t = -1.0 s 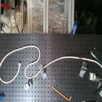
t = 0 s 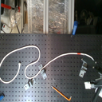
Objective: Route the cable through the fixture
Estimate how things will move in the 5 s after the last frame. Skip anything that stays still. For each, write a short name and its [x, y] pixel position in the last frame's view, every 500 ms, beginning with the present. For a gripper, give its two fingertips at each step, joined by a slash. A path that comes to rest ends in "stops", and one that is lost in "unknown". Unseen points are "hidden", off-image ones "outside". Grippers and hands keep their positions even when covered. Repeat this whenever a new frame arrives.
white cable with red mark: [47, 63] [47, 61] [46, 60] [46, 60] [45, 60] [45, 60] [45, 60] [45, 59] stops
robot's right gripper: [98, 72]/[98, 71] [90, 70]/[91, 69] [85, 69]/[86, 69] [84, 68]/[85, 67] [82, 69]/[82, 68] [79, 69]/[79, 68] [80, 69]/[81, 68] [79, 67]/[80, 66] [78, 66]/[78, 66] [76, 65]/[77, 64] [76, 65]/[76, 64]

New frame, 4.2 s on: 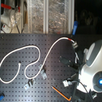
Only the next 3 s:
robot's right gripper: [78, 66]/[78, 65] [77, 65]/[77, 64] [75, 65]/[75, 64] [75, 66]/[75, 64] [72, 66]/[73, 65] [73, 70]/[73, 69] [75, 70]/[76, 69]

